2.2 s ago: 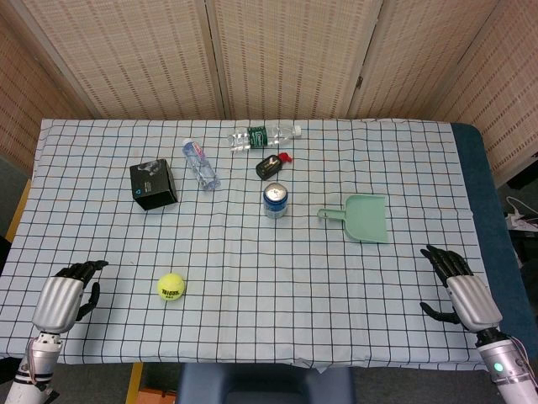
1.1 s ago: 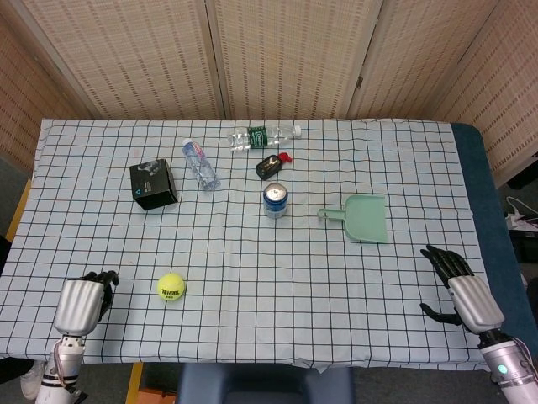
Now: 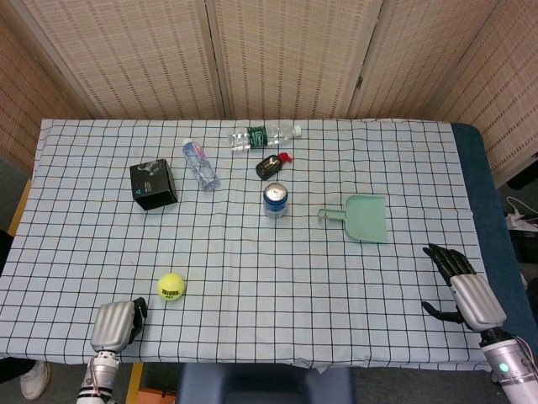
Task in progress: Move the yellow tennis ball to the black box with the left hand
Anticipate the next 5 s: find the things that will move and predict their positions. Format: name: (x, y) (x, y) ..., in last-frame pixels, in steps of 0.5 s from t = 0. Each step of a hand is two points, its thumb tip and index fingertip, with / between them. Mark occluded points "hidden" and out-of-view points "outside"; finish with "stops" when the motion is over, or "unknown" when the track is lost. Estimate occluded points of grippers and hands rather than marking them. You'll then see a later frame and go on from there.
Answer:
yellow tennis ball: (171, 286) (171, 286) (171, 283) (174, 275) (176, 267) (173, 263) (172, 251) (174, 240) (178, 232) (181, 224) (182, 219)
left robot hand: (139, 308)/(145, 316) (155, 312)/(163, 319) (167, 307)/(175, 313) (174, 299)/(181, 305) (178, 290)/(185, 296) (181, 282)/(188, 289) (184, 270)/(190, 278) (183, 258)/(187, 265) (187, 250)/(191, 257) (188, 242)/(192, 248) (193, 235)/(196, 241)

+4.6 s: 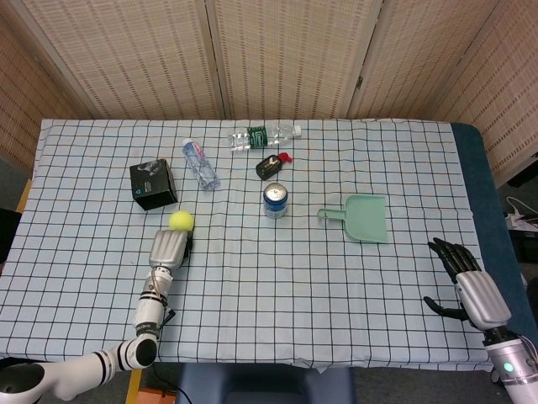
yellow tennis ball: (182, 222) (182, 218) (181, 212) (179, 207) (178, 202) (177, 197) (176, 195) (173, 192) (167, 187) (161, 182) (160, 182)
left robot hand: (188, 241)/(192, 247) (194, 234)/(198, 240) (194, 225)/(199, 230) (191, 219)/(197, 222) (190, 217)/(195, 213) (189, 215)/(194, 204) (188, 212)/(192, 198) (186, 210)/(189, 195) (182, 208)/(185, 192) (181, 207)/(182, 187) (178, 211)/(182, 189)

